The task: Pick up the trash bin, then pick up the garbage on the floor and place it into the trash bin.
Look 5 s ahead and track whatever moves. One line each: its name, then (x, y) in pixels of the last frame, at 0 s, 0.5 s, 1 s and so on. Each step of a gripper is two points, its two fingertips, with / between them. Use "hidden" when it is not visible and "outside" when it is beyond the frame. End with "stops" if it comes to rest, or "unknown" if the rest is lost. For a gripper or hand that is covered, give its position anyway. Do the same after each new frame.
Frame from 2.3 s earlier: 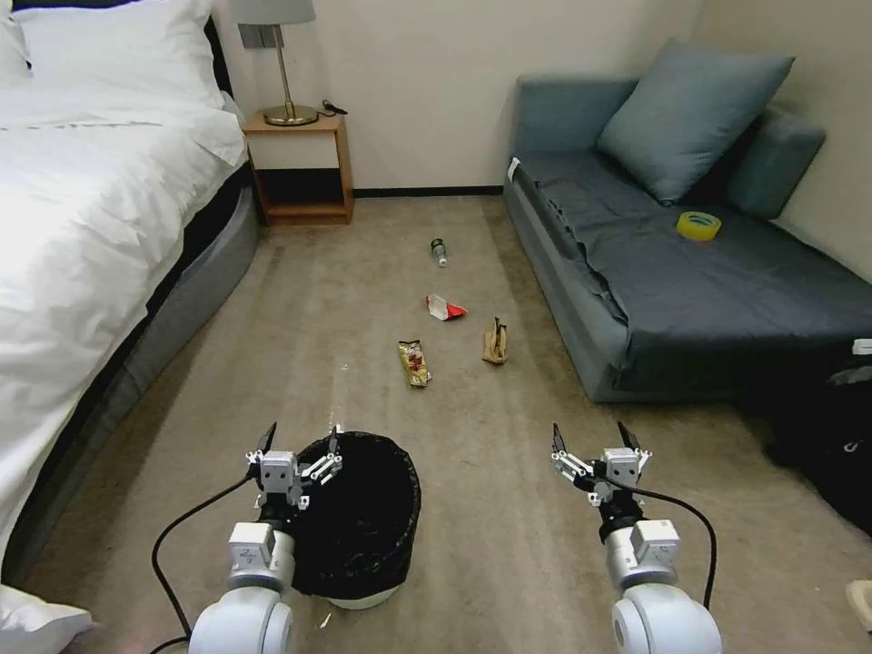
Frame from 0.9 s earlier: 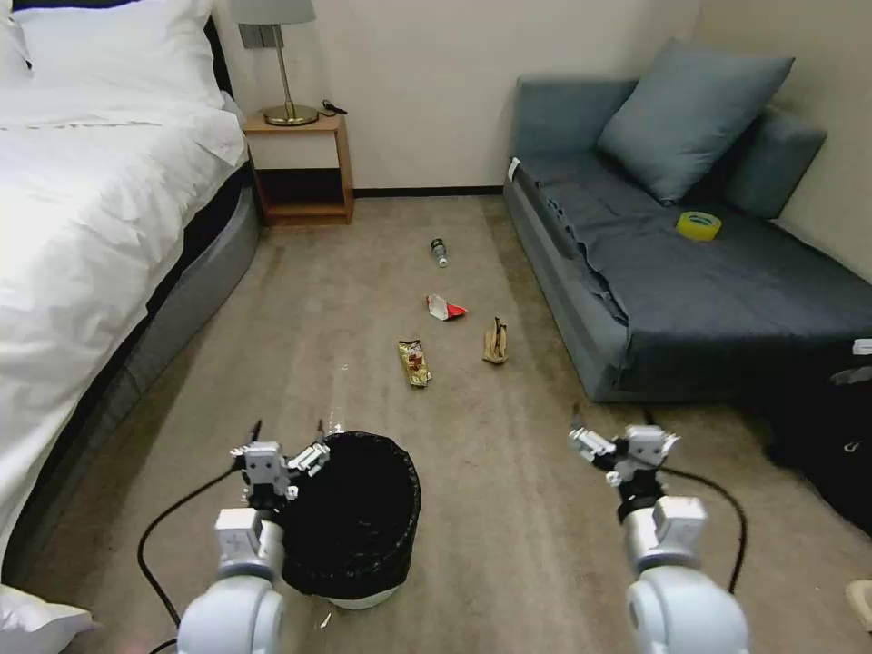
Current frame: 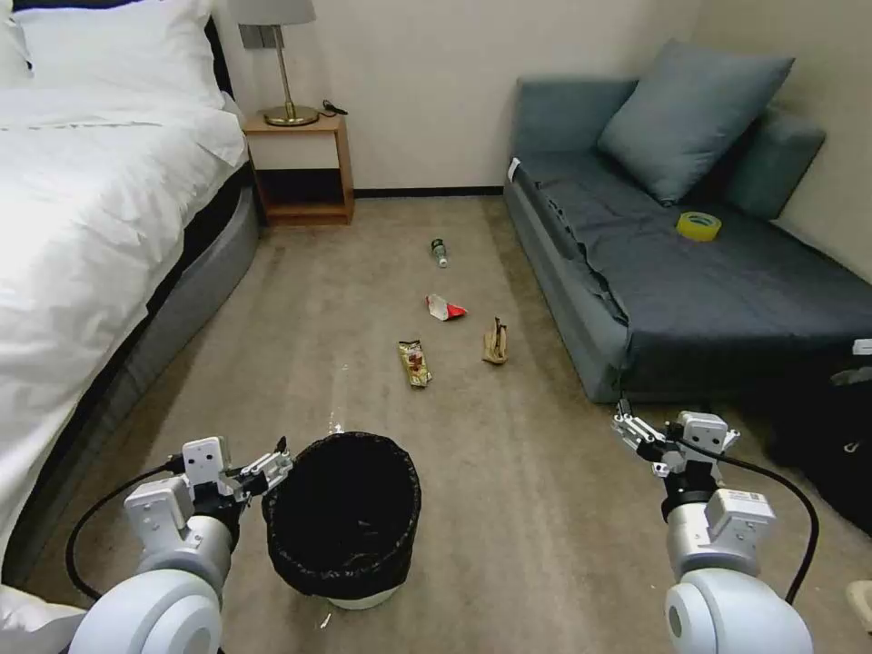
trash bin with black liner: (343, 519) (343, 519) (343, 519) (333, 509) (308, 483) (280, 475) (258, 486) (250, 484) (242, 478) (234, 475) (231, 474)
brown paper bag: (496, 342) (496, 342) (496, 342) (496, 342) (496, 342) (496, 342) (496, 344) (498, 357) (503, 386) (509, 419) (515, 459)
gold snack wrapper: (414, 364) (414, 364) (414, 364) (414, 364) (414, 364) (414, 364) (414, 365) (414, 380) (413, 411) (411, 448) (408, 493)
crumpled red and white wrapper: (444, 308) (444, 308) (444, 308) (444, 308) (444, 308) (444, 308) (445, 310) (446, 321) (446, 343) (448, 369) (449, 399)
plastic bottle with green label: (439, 252) (439, 252) (439, 252) (439, 252) (439, 252) (439, 252) (439, 253) (439, 261) (441, 276) (441, 293) (441, 314)
robot's left gripper: (217, 454)/(286, 438) (237, 514)/(299, 497) (258, 528)/(308, 511) (278, 524)/(298, 516) (264, 505)/(265, 504) (208, 471)/(210, 471) (193, 488)/(195, 488) (177, 483)/(180, 482) (168, 482)/(171, 481) (165, 481)/(167, 480) (160, 480)/(162, 479)
robot's right gripper: (701, 404)/(624, 394) (701, 404)/(624, 395) (699, 404)/(623, 394) (699, 404)/(623, 394) (699, 395)/(622, 385) (674, 393)/(599, 389) (657, 390)/(583, 391) (652, 394)/(579, 395) (647, 399)/(574, 401) (641, 401)/(570, 403) (634, 403)/(565, 406)

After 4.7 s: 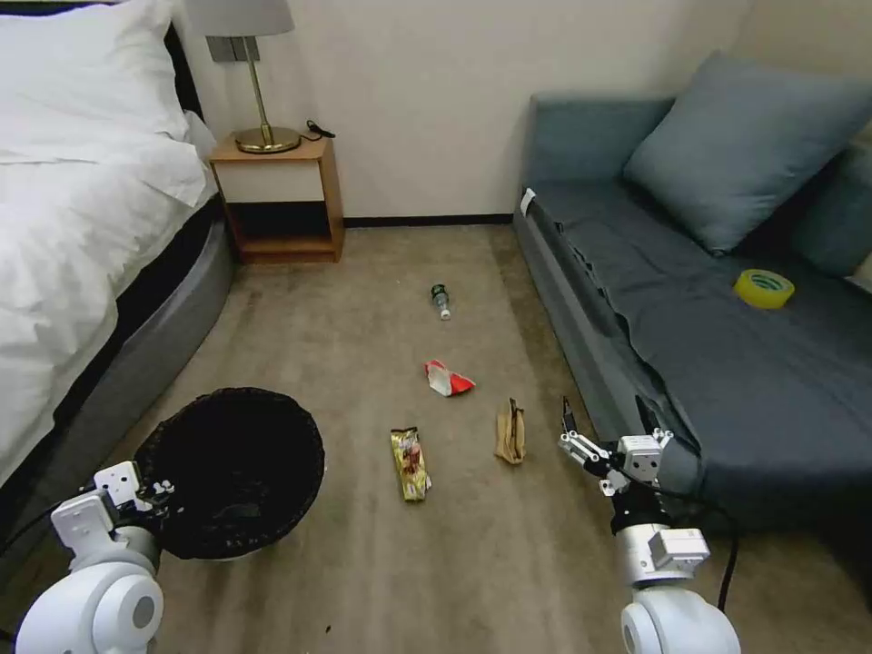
trash bin with black liner: (230, 474) (232, 474) (222, 468) (214, 471) (210, 479) (205, 481) (202, 481) (208, 481) (226, 481) (240, 481) (241, 482)
brown paper bag: (511, 433) (518, 477) (518, 477) (518, 477) (518, 477) (520, 477) (523, 478) (521, 471) (459, 432) (287, 429) (269, 468)
gold snack wrapper: (410, 465) (407, 512) stops
crumpled red and white wrapper: (448, 380) (450, 411) stops
plastic bottle with green label: (441, 301) (441, 323) stops
robot's left gripper: (161, 480)/(163, 479) (162, 479)/(164, 478) (153, 470)/(155, 469) (148, 481)/(150, 480) (141, 487)/(143, 486) (134, 489)/(136, 488) (131, 490)/(134, 489) (138, 488)/(140, 487) (163, 488)/(165, 487) (177, 487)/(179, 486) (181, 489)/(183, 488)
robot's right gripper: (638, 401)/(568, 404) (634, 405)/(565, 407) (575, 423)/(519, 421) (540, 464)/(493, 461) (543, 473)/(499, 475) (554, 468)/(514, 471) (540, 477)/(523, 478) (531, 477)/(531, 477) (484, 419)/(484, 419) (285, 432)/(285, 432) (279, 457)/(279, 457)

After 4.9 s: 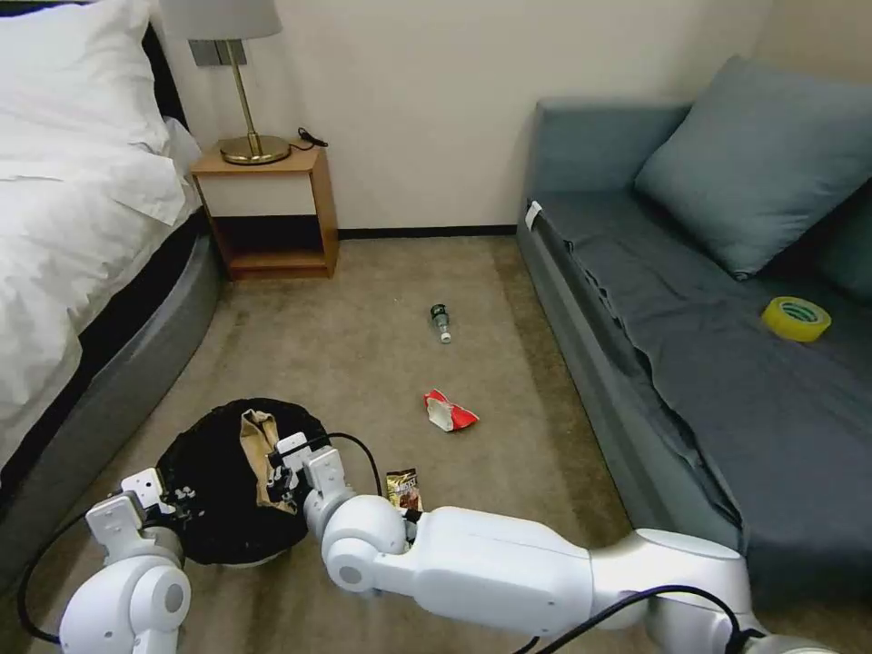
trash bin with black liner: (241, 482) (241, 482) (232, 481) (222, 481) stops
brown paper bag: (268, 462) (272, 494) (267, 505) (260, 505) stops
gold snack wrapper: (407, 512) (407, 512) (407, 512) (407, 512) (407, 512) (407, 512) (407, 512) (407, 511) (407, 510) (411, 507) (418, 496)
robot's left gripper: (180, 488)/(182, 487) (181, 488)/(183, 487) (173, 487)/(175, 487) (152, 489)/(154, 488) (153, 495)/(155, 494) stops
robot's right gripper: (276, 459)/(275, 459) (287, 450)/(271, 458) (310, 403)/(260, 423) (456, 416)/(409, 436) (429, 498)/(386, 524) (420, 517)/(379, 548) (421, 515)/(382, 546) (435, 515)/(397, 544) (437, 512)/(405, 537) (427, 517)/(415, 526) (422, 518)/(422, 518)

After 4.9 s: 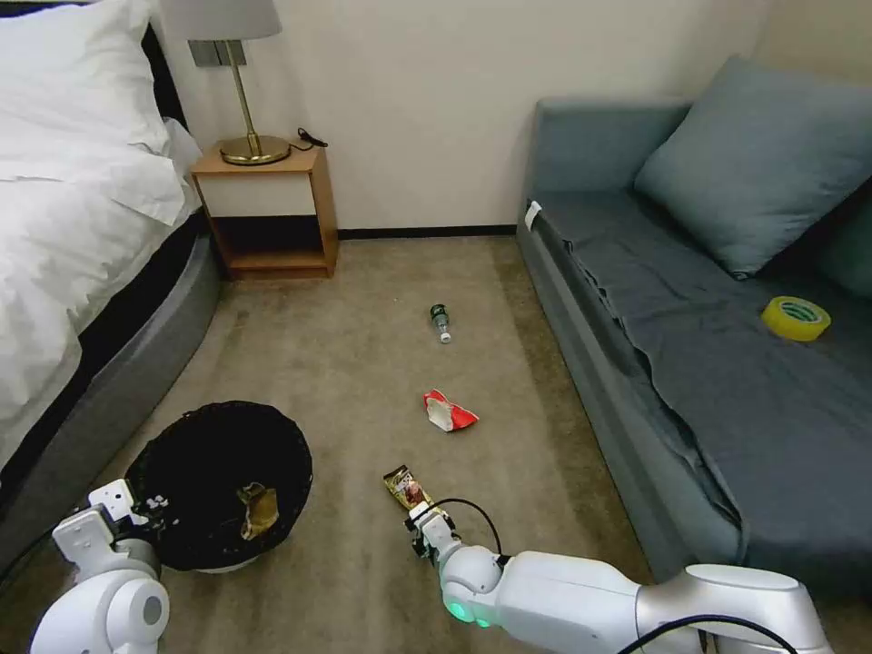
trash bin with black liner: (219, 486) (219, 486) (232, 485) (241, 483) (248, 480) (246, 476) (245, 471) (244, 468) stops
brown paper bag: (259, 510) (259, 511) (270, 508) (279, 507) (286, 506) (285, 502) (285, 496) stops
gold snack wrapper: (417, 501) (424, 476) (381, 380) (320, 446) (271, 499) (268, 503) (264, 503) (262, 501) stops
crumpled red and white wrapper: (450, 411) (450, 411) (450, 411) (450, 411) (450, 411) (450, 411) (450, 411) (450, 419) (450, 438) (451, 462) (453, 495)
plastic bottle with green label: (441, 323) (441, 323) (441, 323) (441, 323) (441, 323) (441, 323) (441, 323) (441, 328) (441, 341) (441, 354) (443, 373)
robot's left gripper: (152, 497)/(154, 496) (152, 497)/(154, 496) (166, 494)/(168, 493) (182, 491)/(184, 490) (185, 489)/(186, 489) (180, 486)/(182, 485) (180, 482)/(182, 481) stops
robot's right gripper: (421, 520)/(421, 520) (429, 496)/(429, 496) (394, 406)/(393, 406) (248, 463)/(248, 463) (276, 455)/(252, 471) (502, 260)/(446, 280) (628, 350)/(553, 357) (602, 375)/(529, 380) (595, 373)/(523, 378) (587, 375)/(518, 382) (581, 374)/(512, 383)

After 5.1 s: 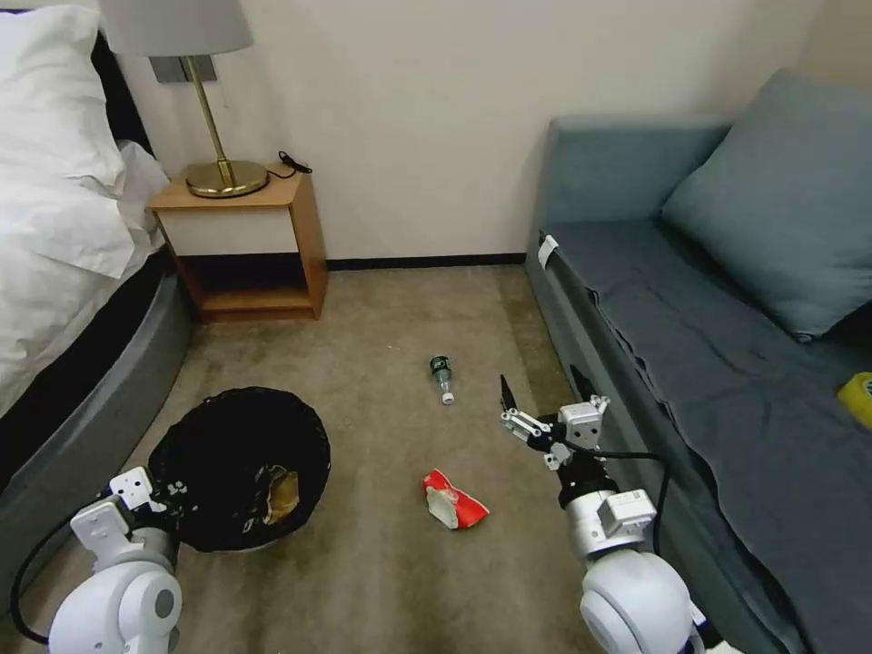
trash bin with black liner: (238, 470) (237, 476) (233, 480) (228, 484) (226, 488) (232, 487) (239, 485) (240, 482) (240, 482) (237, 477) (236, 476)
brown paper bag: (279, 495) (278, 500) (274, 504) (269, 509) (267, 512) (272, 510) (277, 509) (279, 507) (279, 507) (275, 503) (274, 501)
gold snack wrapper: (256, 501) (255, 507) (250, 511) (245, 516) (242, 519) (248, 517) (254, 516) (256, 514) hidden (252, 511) (251, 510)
crumpled red and white wrapper: (454, 501) (454, 501) (452, 501) (451, 500) (436, 492) (368, 450) (300, 409) (230, 440) (251, 508) (223, 511) (222, 510)
robot's left gripper: (174, 481)/(176, 480) (174, 486)/(175, 485) (169, 492)/(170, 492) (162, 498)/(164, 497) (159, 501)/(161, 500) (163, 499)/(165, 499) (172, 496)/(174, 496) (177, 492)/(179, 491) (179, 492)/(180, 491) (173, 487)/(175, 486) (174, 485)/(175, 484)
robot's right gripper: (574, 371)/(507, 382) (478, 403)/(428, 423) (465, 468)/(430, 500) (462, 486)/(433, 520) (457, 490)/(440, 511) (452, 500)/(451, 502) (365, 408)/(365, 408) (244, 448)/(244, 448) (262, 447)/(236, 471) (427, 286)/(372, 314) (601, 303)/(528, 313)

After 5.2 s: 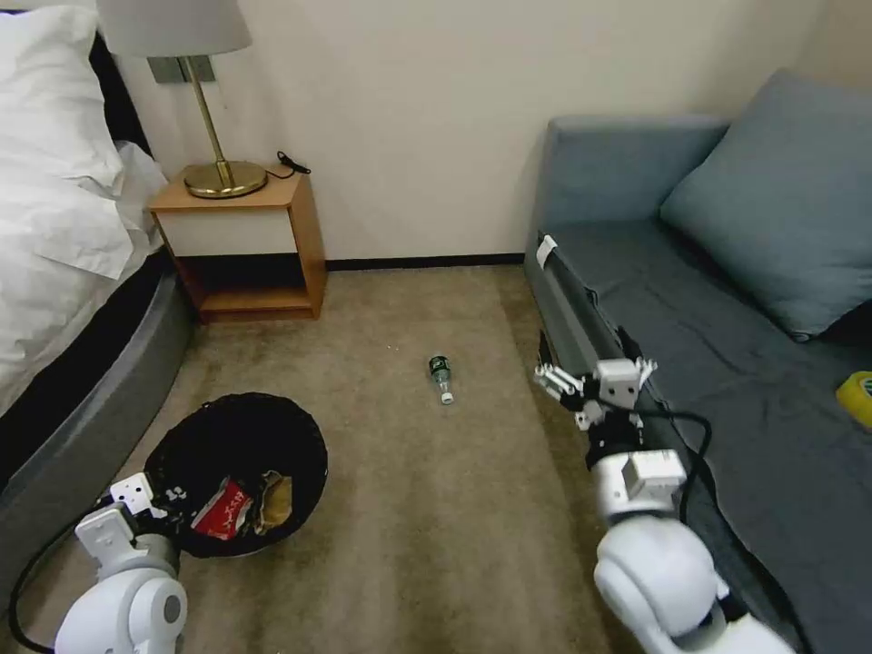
trash bin with black liner: (236, 476) (236, 474) (236, 473) (236, 473) (231, 476) (226, 481) stops
brown paper bag: (274, 500) (274, 499) (274, 499) (275, 497) (270, 501) (266, 506) stops
gold snack wrapper: (251, 510) (251, 508) (251, 507) (252, 505) (246, 511) (242, 516) stops
crumpled red and white wrapper: (222, 510) (222, 508) (222, 507) (223, 505) (217, 511) (213, 516) stops
plastic bottle with green label: (443, 377) (443, 393) (444, 409) (447, 450) (447, 450) (447, 450) (447, 450) (447, 450) (447, 450) (438, 435) (419, 400)
robot's left gripper: (171, 485)/(173, 485) (171, 481)/(173, 481) (170, 483)/(172, 482) (173, 484)/(174, 483) (166, 487)/(168, 486) (162, 493)/(163, 492) (157, 499)/(158, 498) stops
robot's right gripper: (621, 332)/(545, 337) (600, 362)/(527, 366) (581, 362)/(512, 369) (570, 362)/(502, 370) (511, 356)/(453, 366) (455, 378)/(410, 391) (462, 425)/(424, 442) (469, 443)/(433, 464) (468, 455)/(440, 473) (460, 464)/(449, 471) (450, 433)/(440, 438)

